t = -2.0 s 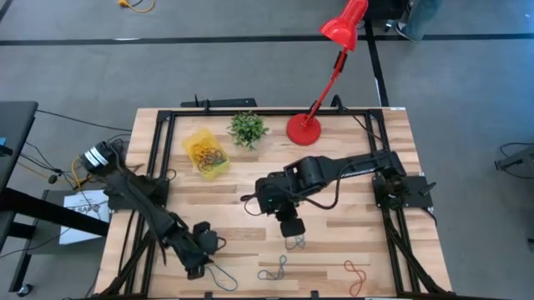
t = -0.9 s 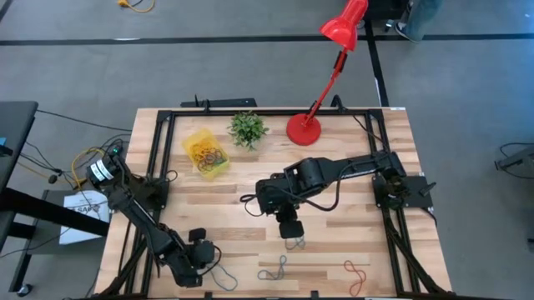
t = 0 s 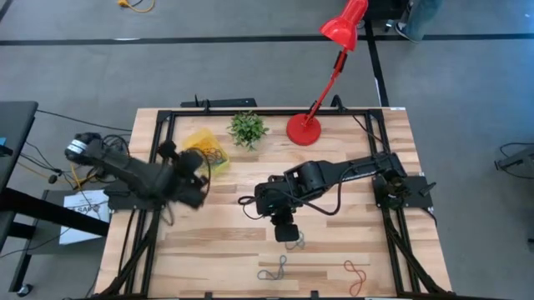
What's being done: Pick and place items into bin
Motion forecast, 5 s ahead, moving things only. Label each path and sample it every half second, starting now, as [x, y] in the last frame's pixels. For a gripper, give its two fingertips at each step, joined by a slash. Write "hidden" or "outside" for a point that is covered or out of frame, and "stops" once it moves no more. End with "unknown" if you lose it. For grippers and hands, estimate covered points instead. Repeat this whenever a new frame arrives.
grey-blue rubber band: [295, 240] [295, 240] [295, 240] [295, 240] [295, 240] [295, 240] [295, 240] [290, 239] [267, 225] [244, 205] [244, 205]
robot's left gripper: [194, 152]/[194, 152] [205, 151]/[205, 151] [209, 154]/[210, 155] [219, 161]/[221, 165] [205, 170]/[206, 175] [216, 186]/[217, 191] [216, 187]/[217, 192] [216, 187]/[217, 192] [221, 186]/[223, 191] [239, 188]/[240, 194] [248, 200]/[247, 206]
robot's right gripper: [272, 222]/[271, 215] [269, 225]/[268, 218] [272, 232]/[271, 225] [287, 218]/[287, 211] [311, 202]/[311, 196] [298, 225]/[298, 219] [301, 244]/[301, 238] [296, 240]/[297, 239] [264, 206]/[264, 205] [249, 209]/[249, 209] [249, 209]/[249, 209]

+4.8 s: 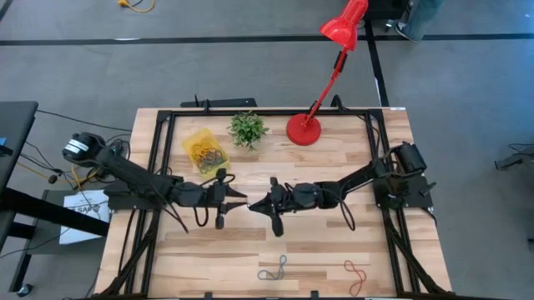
grey-blue rubber band: [244, 205] [244, 206] [244, 207] [248, 209] [255, 213] [246, 193] hidden hidden hidden hidden hidden
robot's left gripper: [247, 197]/[247, 202] [248, 200]/[247, 206] [247, 204]/[246, 210] [247, 205]/[246, 210] [247, 205]/[247, 205] [243, 184]/[243, 184] [213, 150]/[213, 150] [196, 147]/[196, 147] [200, 151]/[201, 151] [204, 152]/[208, 155] [215, 158]/[218, 162]
robot's right gripper: [249, 209]/[249, 209] [249, 209]/[249, 209] [250, 208]/[250, 208] [249, 207]/[249, 207] [249, 207]/[249, 207] [251, 209]/[251, 205] [252, 210]/[253, 206] [253, 210]/[253, 206] [253, 210]/[253, 206] [261, 219]/[261, 215] [276, 238]/[276, 234]

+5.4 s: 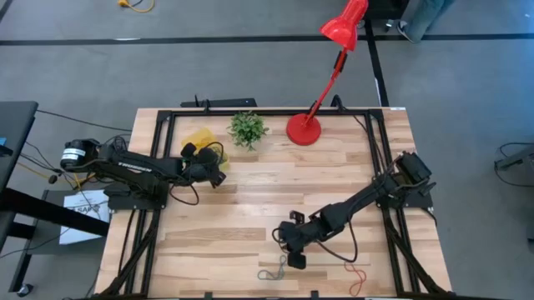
blue rubber band: [273, 269] [272, 269] [271, 269] [270, 268] [270, 268] [270, 268] [254, 224] [234, 169] [210, 163] stops
robot's left gripper: [214, 156]/[217, 159] [214, 155]/[217, 158] [214, 155]/[217, 159] [214, 155]/[217, 159] [214, 156]/[217, 159] [215, 156]/[218, 159] [225, 152]/[228, 156] [205, 127]/[208, 133] [178, 120]/[182, 125] [175, 125]/[179, 129] [168, 133]/[171, 137]
robot's right gripper: [282, 248]/[282, 244] [284, 263]/[284, 258] [282, 258]/[282, 254] [278, 253]/[277, 248] [276, 253]/[276, 248] [277, 250]/[277, 247] [269, 231]/[269, 231] [240, 164]/[240, 164] [209, 141]/[209, 141] [203, 148]/[204, 144] [264, 153]/[265, 147]

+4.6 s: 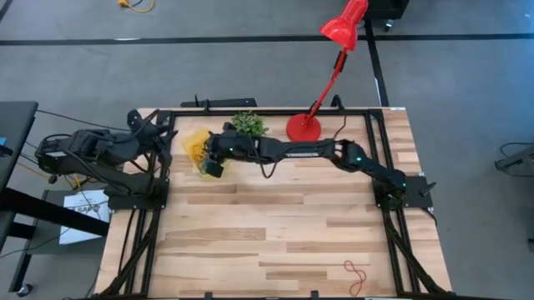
red rubber band: [355, 277] [355, 277] [355, 277] [355, 277] [355, 277] [355, 277] [355, 277] [335, 259] [310, 237] [280, 208] [233, 159]
robot's left gripper: [175, 126]/[178, 130] [163, 134]/[167, 138] [190, 158]/[191, 162] [199, 162]/[200, 166] [200, 162]/[201, 166] [200, 162]/[201, 167] [200, 163]/[201, 167] [200, 164]/[201, 168] [199, 164]/[200, 168] [197, 158]/[199, 162] [193, 146]/[196, 150]
robot's right gripper: [203, 149]/[205, 144] [281, 152]/[283, 146] [318, 175]/[320, 169] [335, 246]/[337, 240] [348, 270]/[351, 265] [358, 276]/[362, 272] [356, 270]/[359, 266] [355, 272]/[358, 268] [343, 270]/[343, 270] [280, 183]/[280, 183] [229, 142]/[229, 142]

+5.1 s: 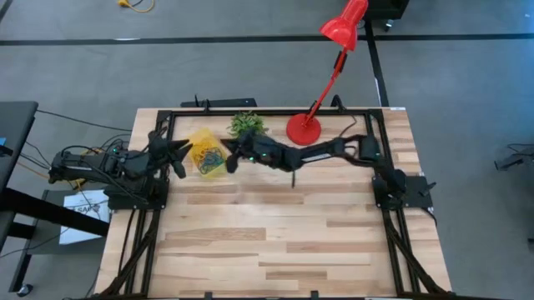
red rubber band: [224, 149] [205, 155] stops
robot's left gripper: [190, 141]/[193, 145] [192, 146]/[195, 149] [192, 149]/[195, 153] [188, 150]/[190, 154] [197, 162]/[197, 167] [192, 162]/[191, 167] [187, 154]/[187, 159] [196, 156]/[196, 161] [192, 155]/[191, 160] [200, 166]/[199, 171] [206, 177]/[205, 182]
robot's right gripper: [221, 142]/[221, 142] [202, 147]/[203, 145] [206, 155]/[208, 151] [255, 144]/[257, 138] [326, 150]/[331, 146] [343, 184]/[345, 179] [337, 190]/[337, 184] [345, 182]/[344, 177] [345, 182]/[345, 176] [337, 181]/[337, 176] [337, 179]/[337, 175]

